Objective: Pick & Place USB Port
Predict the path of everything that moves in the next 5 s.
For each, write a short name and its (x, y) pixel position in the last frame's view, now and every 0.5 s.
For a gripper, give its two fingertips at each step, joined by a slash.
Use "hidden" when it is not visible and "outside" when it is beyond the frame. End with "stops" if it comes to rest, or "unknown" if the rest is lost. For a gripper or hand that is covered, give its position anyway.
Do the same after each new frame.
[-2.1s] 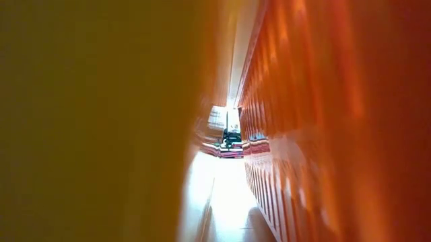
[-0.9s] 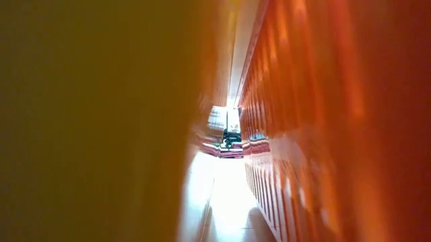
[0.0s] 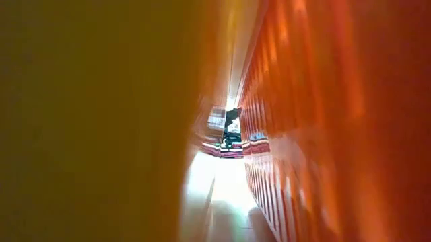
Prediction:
left gripper: (224, 128)/(230, 123) (225, 131)/(231, 128) (225, 132)/(232, 130) (226, 137)/(237, 135) (224, 141)/(235, 137) (224, 136)/(234, 133) (225, 130)/(233, 128) (225, 128)/(232, 125) (223, 138)/(230, 136) (218, 157)/(225, 156) (215, 153)/(222, 152)

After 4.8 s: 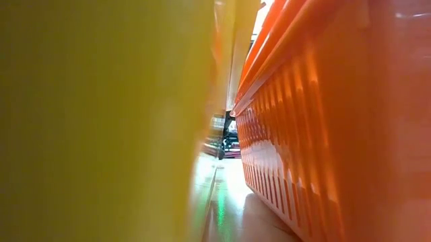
left gripper: (215, 158)/(222, 159) (215, 145)/(223, 142) (215, 143)/(223, 140) outside outside outside outside outside outside outside outside

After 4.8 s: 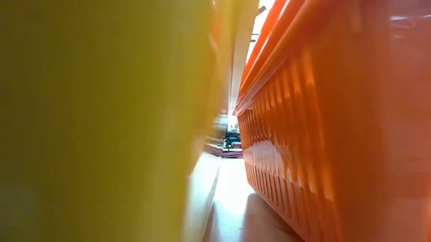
pink USB cable: (232, 154) (234, 154) (234, 153) hidden (242, 50) hidden hidden hidden hidden hidden hidden

